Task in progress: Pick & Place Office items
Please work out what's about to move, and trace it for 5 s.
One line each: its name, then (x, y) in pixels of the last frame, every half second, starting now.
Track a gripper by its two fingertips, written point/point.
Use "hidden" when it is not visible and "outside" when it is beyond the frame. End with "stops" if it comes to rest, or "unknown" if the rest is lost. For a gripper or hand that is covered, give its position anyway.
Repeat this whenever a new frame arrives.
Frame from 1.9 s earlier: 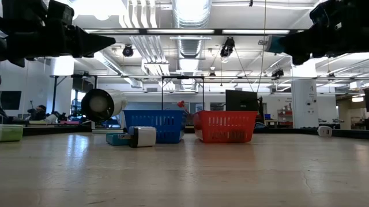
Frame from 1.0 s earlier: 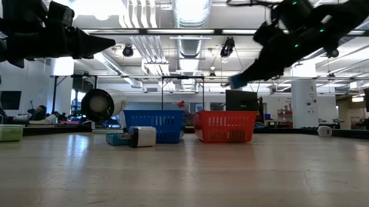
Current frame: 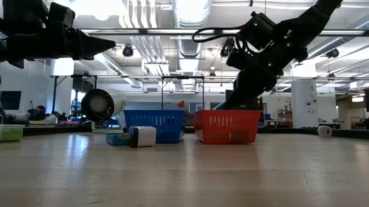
teal charger with prongs: (221, 111) (223, 132) stops
white charger: (325, 131) (325, 131) (325, 131) (325, 131) (325, 131) (325, 131) (325, 131) (323, 130) (281, 99) (263, 45) (271, 27)
robot's right gripper: (225, 108)/(224, 108) (223, 93)/(222, 94) (270, 76)/(272, 77) (306, 105)/(309, 104) (324, 121)/(326, 116) (328, 129)/(328, 125) (329, 132)/(328, 129) (327, 129)/(327, 127) (281, 110)/(281, 111) (264, 32)/(261, 37) (274, 33)/(271, 38)

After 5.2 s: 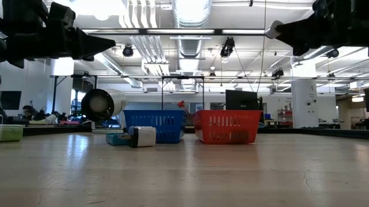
white charger: (274, 29) (267, 43) (250, 55) (225, 77) (215, 96) (216, 109) (218, 125) stops
robot's left gripper: (114, 42)/(114, 42) (114, 43)/(114, 43) (114, 43)/(114, 43) (114, 43)/(114, 43) (114, 43)/(114, 43) (115, 44)/(114, 44) (115, 44)/(114, 44) (115, 44)/(115, 44) (115, 46)/(115, 46) (116, 48)/(116, 48) (117, 49)/(117, 49)
robot's right gripper: (276, 31)/(273, 35) (271, 43)/(269, 47) (258, 52)/(255, 55) (225, 74)/(223, 76) (220, 100)/(216, 101) (221, 106)/(216, 106) (223, 105)/(216, 106) (224, 61)/(217, 65) (261, 19)/(255, 23) (284, 17)/(280, 19) (281, 27)/(279, 29)

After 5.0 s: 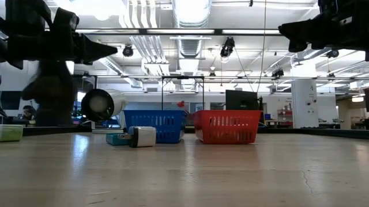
white and black charger: (141, 137) (141, 137) (141, 137) (141, 137) (141, 137) (141, 137) (141, 137) (142, 112) (142, 81) (142, 49) (201, 19)
robot's left gripper: (117, 49)/(117, 49) (117, 50)/(117, 50) (117, 50)/(117, 50) (117, 52)/(117, 52) (117, 56)/(117, 56) stops
robot's right gripper: (281, 27)/(279, 29) (280, 29)/(278, 30) (272, 34)/(269, 35) (239, 32)/(236, 33) (191, 68)/(188, 68) (163, 99)/(157, 97) (149, 113)/(137, 107) (156, 140)/(145, 133) (151, 137)/(144, 134) (151, 78)/(145, 81) outside

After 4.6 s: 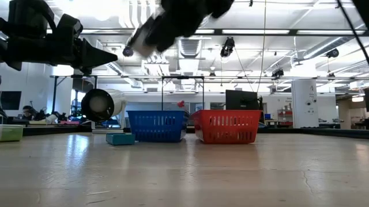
white and black charger: (142, 43) (215, 13) (262, 10) (280, 16) (279, 23) (278, 25) (278, 27) (272, 32) (250, 48) (227, 64) (220, 82)
robot's right gripper: (149, 48)/(143, 53) outside (265, 19)/(261, 23) (280, 18)/(276, 22) (278, 24)/(275, 28) (277, 26)/(274, 30) (277, 28)/(274, 32) (275, 31)/(273, 35) (256, 41)/(254, 44) (229, 65)/(229, 67) (212, 101)/(211, 100)

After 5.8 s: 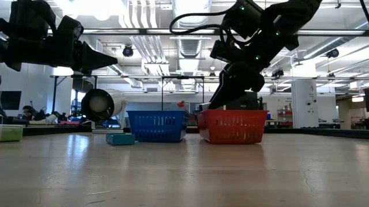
white and black charger: (208, 110) (211, 114) (214, 118) (216, 121) stops
robot's left gripper: (117, 61)/(117, 60) (117, 61)/(117, 61) (117, 61)/(117, 61) (117, 61)/(117, 61) (117, 62)/(117, 62) (117, 62)/(117, 62) (117, 57)/(117, 57) (124, 56)/(124, 56) (130, 69)/(126, 65) (118, 97)/(108, 80) (121, 122)/(121, 116)
robot's right gripper: (211, 108)/(210, 106) (210, 88)/(210, 88) (231, 38)/(229, 41) (280, 12)/(278, 14) (293, 14)/(292, 15) (296, 24)/(295, 26) (292, 34)/(291, 35) (290, 33)/(289, 34) (290, 27)/(289, 29) stops

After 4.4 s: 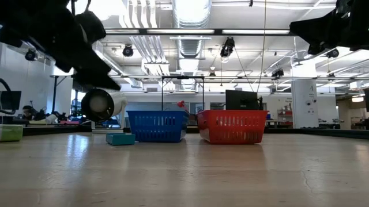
teal rectangular charger: (121, 139) (121, 139) (121, 139) (121, 139) (121, 139) (111, 131) (94, 119) hidden hidden hidden hidden
robot's left gripper: (121, 86)/(109, 69) (120, 119)/(117, 111) (124, 130)/(130, 131) (120, 138)/(125, 138) (120, 144)/(123, 148) (115, 144)/(114, 147) (100, 104)/(90, 97) (118, 23)/(105, 9) (96, 3)/outside (89, 11)/(79, 4) (92, 31)/(80, 27)

